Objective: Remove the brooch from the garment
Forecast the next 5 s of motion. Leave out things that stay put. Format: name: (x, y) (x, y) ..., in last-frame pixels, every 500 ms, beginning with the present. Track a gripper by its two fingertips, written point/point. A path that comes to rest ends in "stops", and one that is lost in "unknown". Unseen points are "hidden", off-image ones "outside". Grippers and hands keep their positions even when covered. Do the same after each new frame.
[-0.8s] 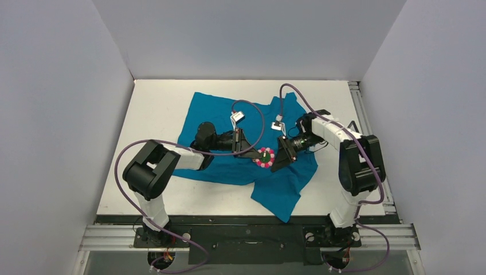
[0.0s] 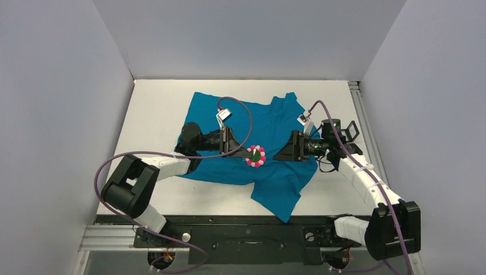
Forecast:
robot's left gripper: (252, 155)/(252, 155) (241, 171)/(241, 171) (244, 170)/(244, 170) (246, 169)/(246, 169) (247, 166)/(247, 166) (247, 165)/(247, 165) (248, 166)/(248, 166) (247, 163)/(247, 164) (245, 158)/(249, 164) (248, 157)/(254, 163) (251, 163)/(254, 166)
robot's right gripper: (273, 158)/(281, 159) (266, 164)/(274, 160) (261, 166)/(265, 164) (255, 165)/(259, 163) (252, 167)/(254, 165) stops

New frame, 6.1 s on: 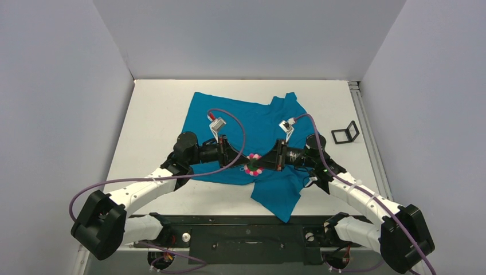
pink flower brooch: (254, 165) (255, 166) (256, 164) (258, 160) (258, 157) (259, 156) (259, 155) (259, 154) stops
robot's left gripper: (250, 160)/(251, 160) (251, 162)/(252, 162) (252, 163)/(252, 164) (252, 162)/(252, 163) (247, 155)/(254, 162) (252, 152)/(260, 158) (255, 149)/(260, 152) (254, 147)/(257, 149) stops
robot's right gripper: (253, 163)/(253, 163) (253, 165)/(254, 165) (254, 167)/(255, 167) (254, 166)/(255, 166) (258, 153)/(259, 153) stops

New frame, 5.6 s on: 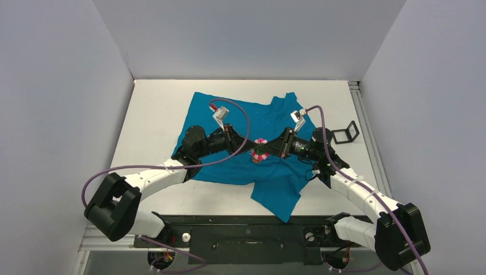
robot's left gripper: (257, 144)/(258, 144) (258, 142)/(259, 143) (259, 143)/(260, 143) (260, 142)/(261, 143) (263, 143)/(263, 144) (268, 145)/(268, 147) (268, 147)/(269, 151) (250, 141)/(252, 144) (256, 149)/(257, 151) stops

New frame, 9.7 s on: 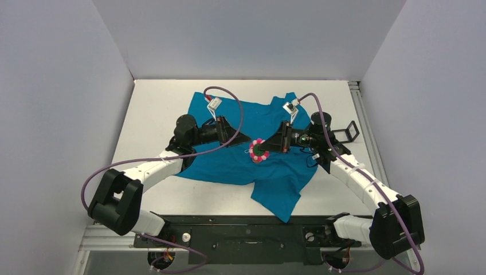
robot's left gripper: (249, 137)/(251, 138) (254, 140)/(256, 141) (256, 142)/(258, 143) (255, 138)/(257, 139) (253, 141)/(255, 142) (256, 147)/(256, 147) (257, 147)/(257, 148) (257, 148)/(257, 148) stops

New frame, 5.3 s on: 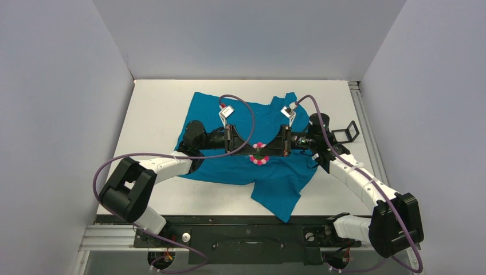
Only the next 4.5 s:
robot's right gripper: (259, 152)/(260, 152) (259, 149)/(259, 148) (258, 149)/(259, 148) (258, 149)/(259, 148) (263, 146)/(266, 144) (258, 150)/(261, 148) stops

